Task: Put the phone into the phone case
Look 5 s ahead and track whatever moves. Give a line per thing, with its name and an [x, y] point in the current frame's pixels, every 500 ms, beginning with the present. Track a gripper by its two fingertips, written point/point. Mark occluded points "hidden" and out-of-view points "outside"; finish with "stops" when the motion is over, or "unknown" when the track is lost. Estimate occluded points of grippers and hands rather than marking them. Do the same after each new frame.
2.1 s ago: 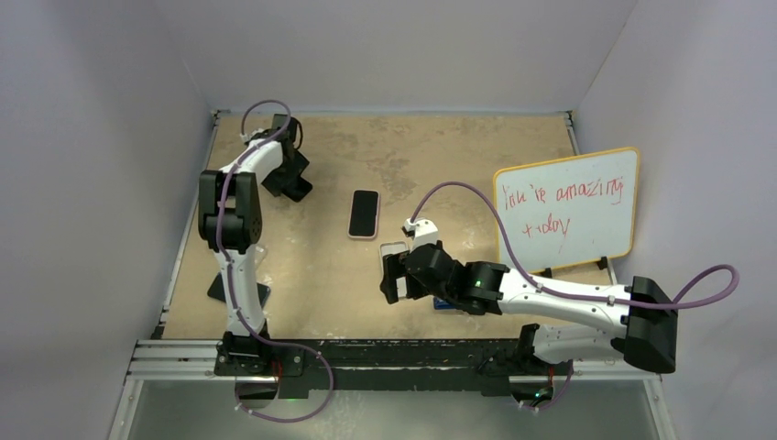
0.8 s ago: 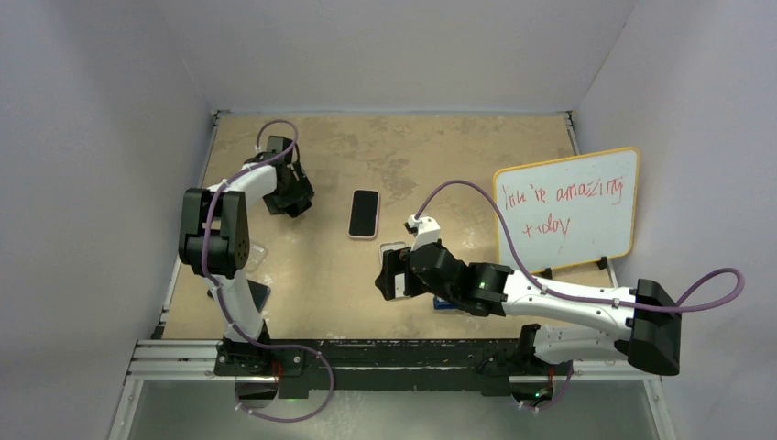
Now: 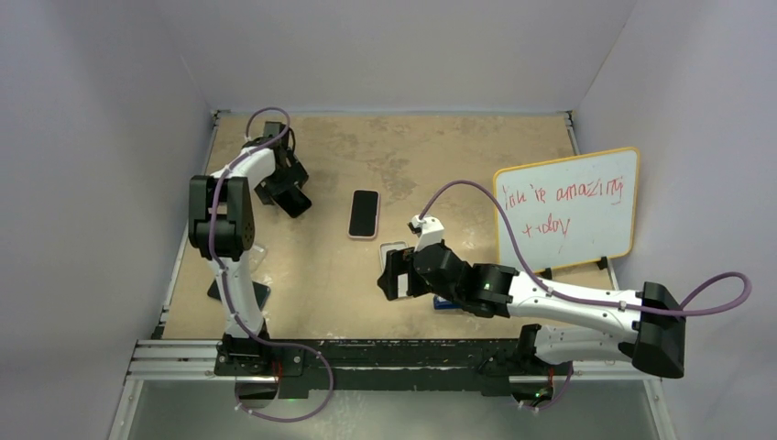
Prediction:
black phone: [289, 197] [289, 199] [290, 213] [309, 242] [332, 261] [341, 269] [347, 273] [368, 265] [392, 264] stops
robot's left gripper: [272, 202]/[299, 186] [273, 201]/[297, 187] [274, 214]/[296, 203] [292, 242]/[316, 232] [321, 262]/[342, 251] [332, 270]/[350, 258] [330, 276]/[351, 262] [328, 257]/[352, 247] [339, 258]/[358, 251] [354, 261]/[370, 255] [366, 267]/[380, 263]
robot's right gripper: [379, 281]/[412, 271] [381, 280]/[414, 270] [379, 280]/[411, 270] [370, 285]/[401, 276] [357, 291]/[373, 288] [346, 279]/[358, 280] [351, 283]/[352, 283] [371, 277]/[371, 277] [411, 277]/[412, 277] [408, 282]/[409, 282] [401, 279]/[402, 279]

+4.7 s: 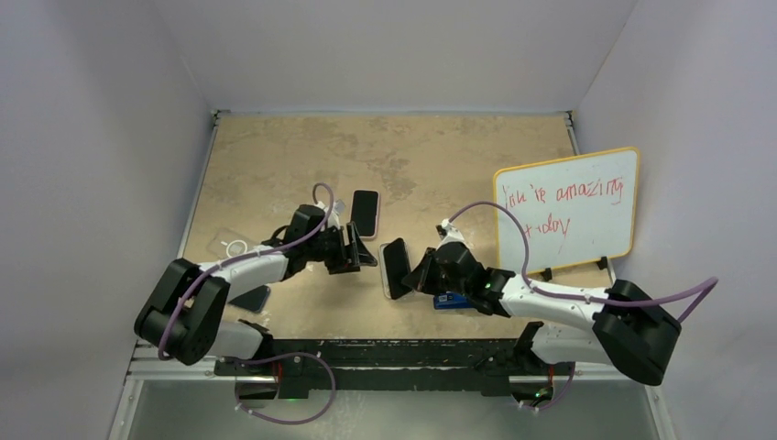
robot's left gripper: [361, 267]/[376, 262] [368, 271]/[382, 267] [371, 273]/[384, 269] [372, 268]/[385, 265] [373, 267]/[386, 264] [380, 271]/[387, 269] [379, 269]/[385, 268] [377, 271]/[383, 270] [376, 272]/[379, 271] [372, 275]/[375, 274] [369, 278]/[373, 277]
robot's right gripper: [405, 281]/[405, 281] [399, 280]/[400, 280] [402, 284]/[411, 286] [409, 278]/[418, 279] [412, 275]/[416, 275] [406, 275]/[408, 275] [400, 268]/[416, 270] [392, 267]/[410, 272] [387, 266]/[403, 271] [384, 263]/[396, 268] [390, 266]/[390, 266]

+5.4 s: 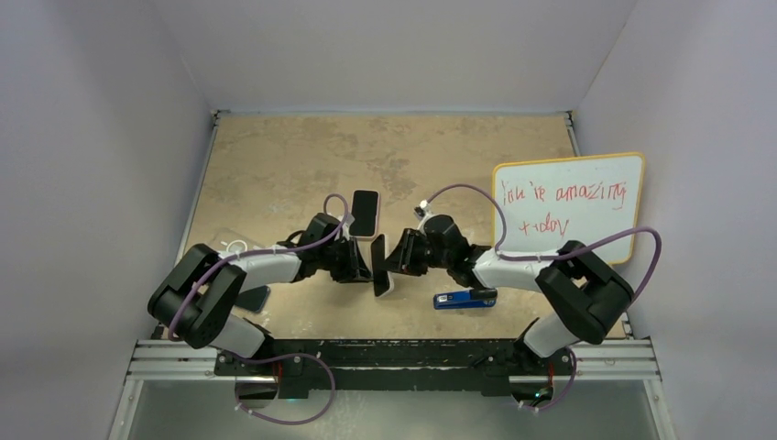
black phone: [381, 265] [384, 262] [380, 235] [372, 240] [371, 239] [372, 240] [371, 244] [369, 258] stops
white-edged phone case: [382, 265] [384, 262] [380, 235] [372, 240] [371, 239] [372, 240] [371, 244] [369, 258] stops
robot's left gripper: [369, 278]/[373, 277] [350, 261]/[369, 254] [358, 239]/[369, 235] [366, 234]/[367, 232] [368, 230]/[368, 230] [368, 229]/[368, 228] [367, 234]/[368, 234] [366, 250]/[367, 250] [366, 256]/[366, 257] stops
robot's right gripper: [381, 267]/[386, 268] [390, 263]/[390, 263] [389, 242]/[389, 242] [379, 248]/[379, 248] [376, 259]/[380, 257] [379, 265]/[380, 265] [380, 269]/[383, 269] [378, 254]/[387, 251] [376, 246]/[384, 243] [377, 243]/[377, 243] [383, 239]/[384, 239]

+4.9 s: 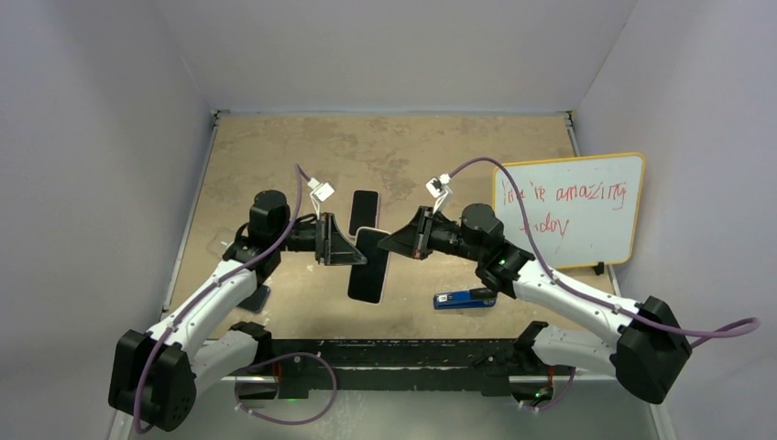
black phone: [369, 265] [380, 248] [382, 249] [389, 266] [392, 239] [398, 224] [405, 218] stops
white-edged phone case: [369, 265] [380, 248] [382, 249] [389, 266] [392, 239] [399, 224] [405, 218] stops
robot's left gripper: [364, 256]/[367, 259] [363, 261]/[367, 263] [363, 264]/[364, 264] [338, 250]/[359, 252] [316, 247]/[344, 248] [312, 249]/[341, 248] [309, 250]/[339, 248] [297, 254]/[330, 246] [250, 263]/[280, 240] [230, 259]/[241, 246] [238, 254]/[247, 242]
robot's right gripper: [380, 242]/[381, 241] [395, 228]/[396, 228] [399, 229]/[400, 230] [401, 245]/[402, 245] [398, 217]/[399, 217] [407, 201]/[408, 201] [404, 192]/[410, 193] [404, 177]/[422, 179] [381, 178]/[411, 176] [386, 225]/[411, 223] [385, 228]/[408, 225]

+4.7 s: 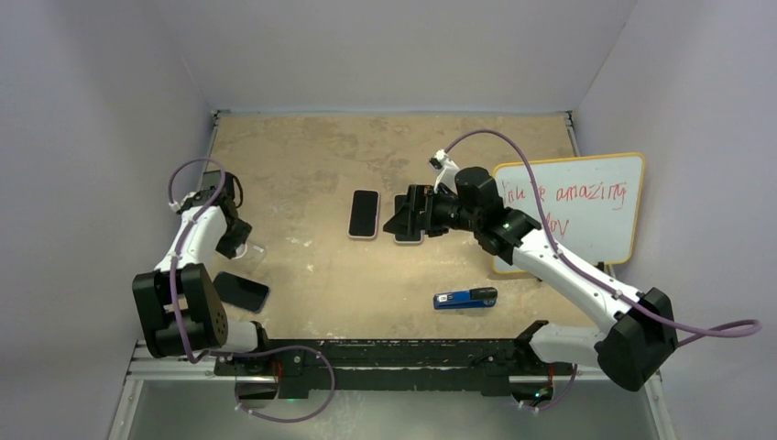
clear case with white ring: [237, 249] [237, 249] [237, 249] [237, 249] [237, 249] [250, 250] [303, 260] [333, 267] [341, 267] stops
robot's left gripper: [232, 254]/[240, 243] [241, 253]/[250, 241] [248, 250]/[256, 239] [249, 249]/[259, 236] [252, 246]/[257, 241] [270, 245]/[271, 244] [324, 259]/[325, 258] [351, 276]/[352, 276] [339, 269]/[365, 265] [282, 253]/[313, 234] [235, 279]/[258, 250]
robot's right gripper: [386, 226]/[410, 223] [384, 228]/[407, 225] [384, 228]/[407, 225] [384, 228]/[407, 224] [386, 227]/[409, 222] [387, 226]/[410, 223] [389, 226]/[413, 223] [392, 226]/[417, 224] [395, 225]/[420, 223] [397, 232]/[421, 231] [398, 236]/[423, 235]

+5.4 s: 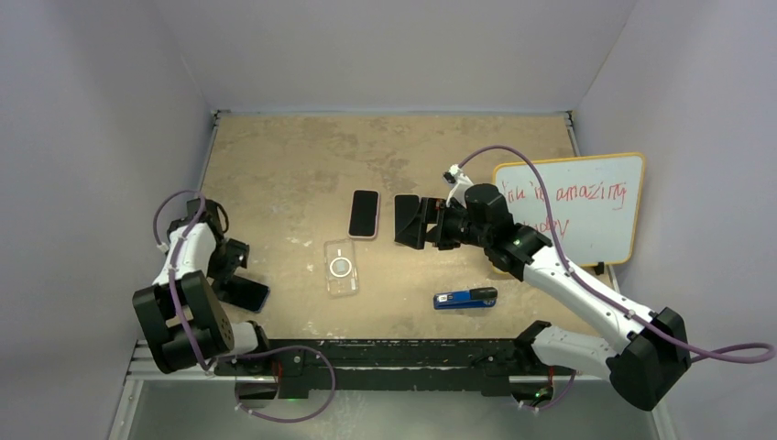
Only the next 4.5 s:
robot's left gripper: [225, 300]/[243, 268] [230, 307]/[247, 274] [226, 309]/[243, 277] [225, 307]/[241, 275] [226, 315]/[242, 282] [229, 312]/[244, 280] [222, 314]/[239, 282] [220, 315]/[236, 283] [229, 312]/[243, 278] [239, 306]/[253, 277]

